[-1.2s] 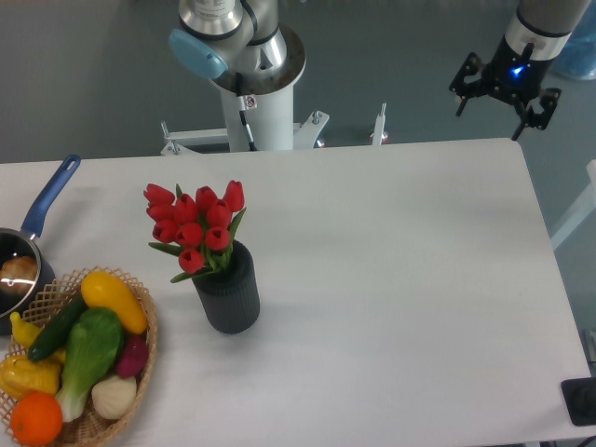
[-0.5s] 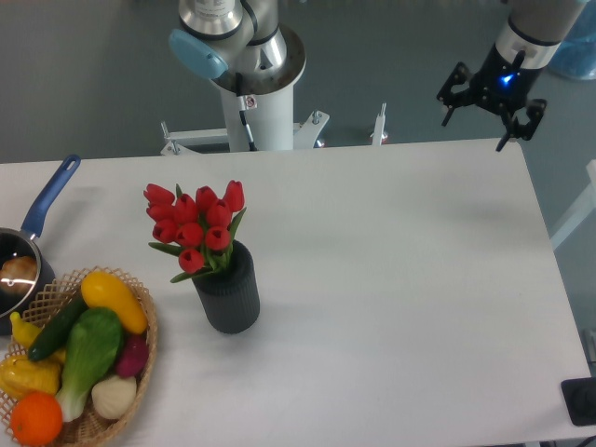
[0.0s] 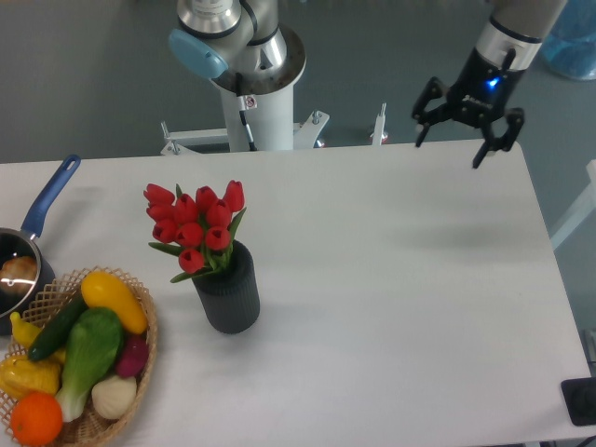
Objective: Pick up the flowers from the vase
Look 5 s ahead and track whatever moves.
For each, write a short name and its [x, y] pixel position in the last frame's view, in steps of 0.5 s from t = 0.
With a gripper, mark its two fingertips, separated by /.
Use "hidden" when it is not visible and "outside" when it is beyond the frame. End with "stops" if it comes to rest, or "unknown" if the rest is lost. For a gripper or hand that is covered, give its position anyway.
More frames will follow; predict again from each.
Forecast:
red tulip bouquet: [197, 231] [197, 231] [197, 231] [197, 231] [197, 231] [197, 231] [196, 228] [195, 225] [202, 225] [195, 204] [188, 183]
dark ribbed vase: [226, 288] [226, 288] [226, 288] [226, 288] [226, 288] [226, 288] [224, 282] [220, 274] stops
gripper: [477, 162]/[424, 144] [415, 182]/[361, 156] [387, 218]/[333, 181] [341, 239]/[300, 199] [288, 252]/[255, 209] [259, 252]/[230, 208] [226, 251]/[203, 212] [219, 235]/[219, 235] [228, 234]/[228, 234] [219, 215]/[219, 215] [210, 191]/[210, 191]

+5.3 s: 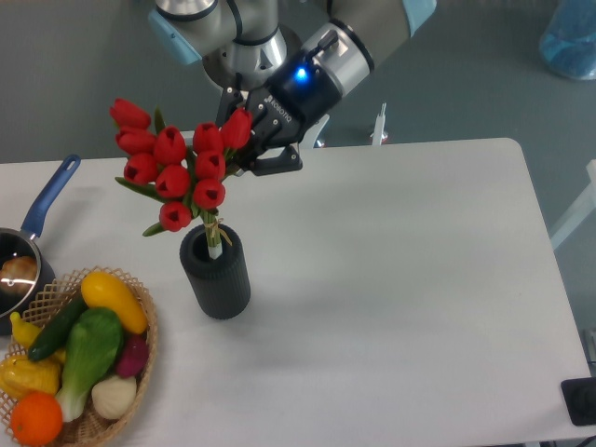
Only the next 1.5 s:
red tulip bouquet: [183, 169] [213, 149] [326, 156] [398, 170]
gripper: [208, 180]/[208, 180] [235, 159]/[235, 159] [346, 158]/[346, 158] [429, 150]/[429, 150]

